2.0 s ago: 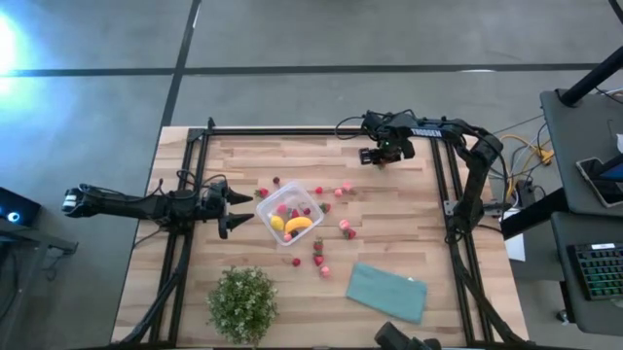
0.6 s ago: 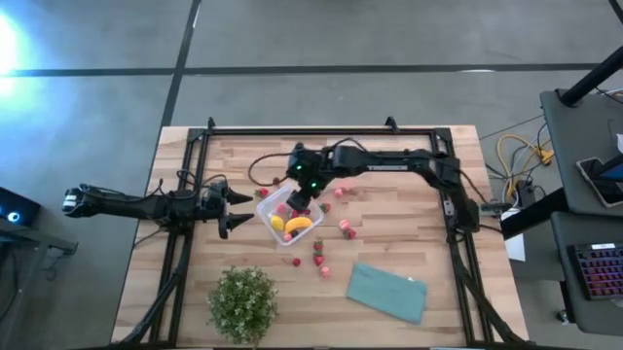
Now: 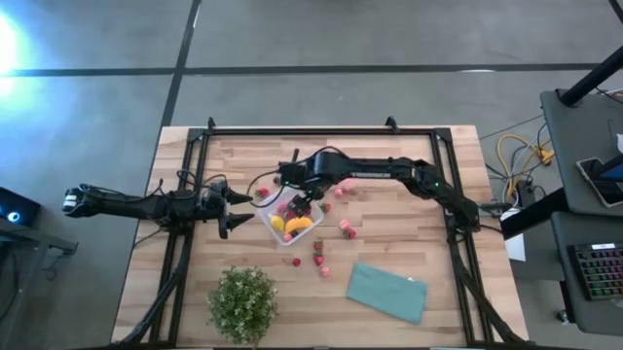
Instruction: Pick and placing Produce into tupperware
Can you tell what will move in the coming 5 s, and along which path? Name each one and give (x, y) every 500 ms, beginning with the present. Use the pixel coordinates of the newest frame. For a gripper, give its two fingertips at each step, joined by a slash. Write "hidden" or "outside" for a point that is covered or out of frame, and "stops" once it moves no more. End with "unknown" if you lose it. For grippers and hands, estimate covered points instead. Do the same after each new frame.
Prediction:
pink strawberry: (349, 188) (349, 188) hidden hidden (346, 188) (343, 188) (331, 189) hidden (303, 212) stops
small pink fruit: (338, 193) hidden hidden hidden (338, 192) (335, 191) (325, 192) (325, 196) (324, 192) hidden hidden
robot's right gripper: (304, 203)/(316, 191) (342, 189)/(353, 178) (347, 191)/(355, 179) (345, 187)/(352, 179) (345, 188)/(353, 182) (346, 189)/(350, 186) (324, 192)/(328, 188) (292, 214)/(298, 207) (308, 181)/(315, 167) (322, 191)/(323, 179) (319, 184)/(319, 171)

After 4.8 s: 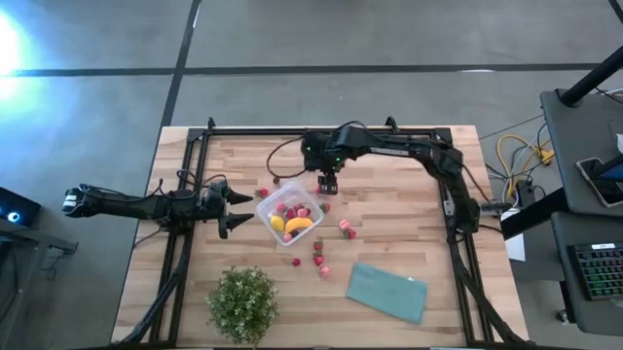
bright red cherry: (318, 191) (318, 191) (318, 191) (318, 191) (318, 191) (310, 181) (304, 173) (302, 172) (302, 171) (302, 176) hidden
robot's right gripper: (321, 184)/(321, 171) (321, 189)/(321, 177) (319, 194)/(319, 182) (319, 196)/(319, 184) (319, 192)/(319, 186) (317, 184)/(317, 181) (315, 179)/(316, 176) (310, 177)/(311, 165) (309, 175)/(309, 162) (301, 161)/(307, 151) (306, 176)/(310, 166)

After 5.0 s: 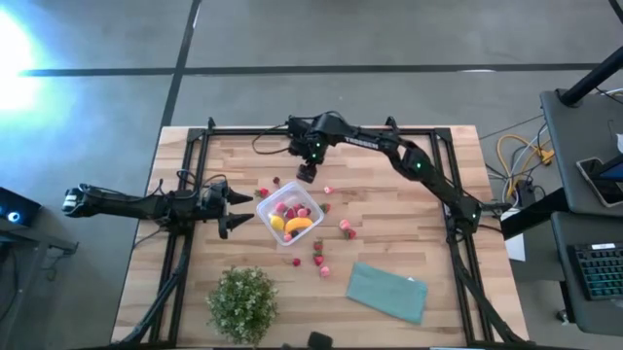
robot's left gripper: (253, 200)/(254, 215) (253, 200)/(254, 215) (253, 200)/(254, 215) (253, 200)/(254, 215) (253, 200)/(254, 215) (253, 200)/(254, 215) (246, 181)/(243, 190) (224, 164)/(212, 173) (232, 167)/(228, 182) (229, 159)/(237, 176) (229, 155)/(231, 171)
robot's right gripper: (306, 176)/(310, 166) (311, 169)/(311, 158) (301, 164)/(303, 153) (311, 175)/(308, 165) (311, 165)/(308, 154) (311, 123)/(313, 111) (316, 130)/(319, 119) (310, 139)/(314, 128) (309, 142)/(312, 131) (311, 138)/(314, 127) (312, 135)/(316, 124)

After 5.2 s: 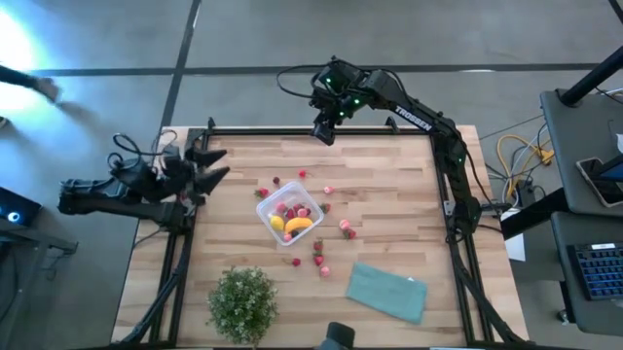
robot's left gripper: (230, 153)/(234, 167) (237, 160)/(248, 171) (259, 167)/(266, 178) (255, 173)/(261, 186) (254, 169)/(260, 182) (256, 171)/(261, 183) (257, 172)/(260, 186) (262, 181)/(262, 194) (265, 183)/(264, 197) (268, 185)/(267, 194) (266, 180)/(266, 186)
robot's right gripper: (312, 135)/(316, 124) (317, 128)/(320, 116) (328, 111)/(332, 100) (334, 107)/(331, 100) (357, 95)/(358, 86) (344, 113)/(345, 104) (374, 138)/(377, 132) (392, 146)/(393, 140) stops

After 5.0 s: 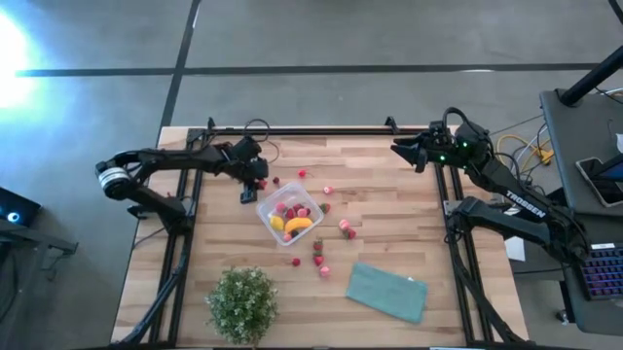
red strawberry: (261, 184) (266, 197) (273, 204) (273, 210) (273, 210) (273, 210) (273, 210) (273, 210) (273, 210) (273, 210) hidden
robot's left gripper: (266, 180)/(266, 186) (271, 185)/(269, 192) (279, 197)/(279, 208) (269, 173)/(270, 187) (274, 170)/(273, 181) (280, 172)/(278, 183) (280, 174)/(278, 185) (280, 178)/(278, 185) (280, 166)/(280, 169) (295, 178)/(294, 181) (297, 199)/(296, 207)

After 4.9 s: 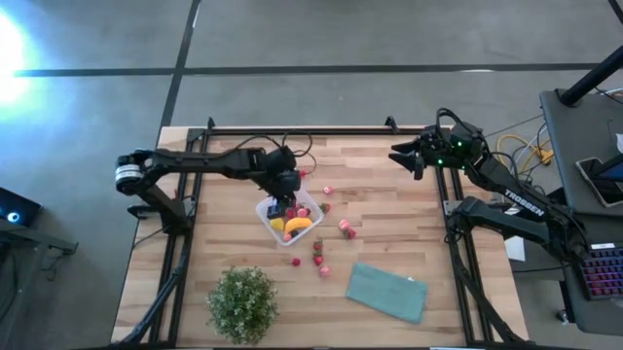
bright red cherry: (302, 174) hidden (302, 174) hidden hidden hidden hidden hidden hidden (300, 161) (302, 158)
robot's left gripper: (297, 197)/(296, 203) (299, 182)/(300, 193) (314, 146)/(317, 156) (306, 159)/(305, 170) (308, 162)/(308, 172) (307, 167)/(307, 177) (305, 171)/(305, 175) (306, 167)/(305, 171) (303, 161)/(303, 169) (300, 156)/(300, 165) (306, 145)/(308, 154)

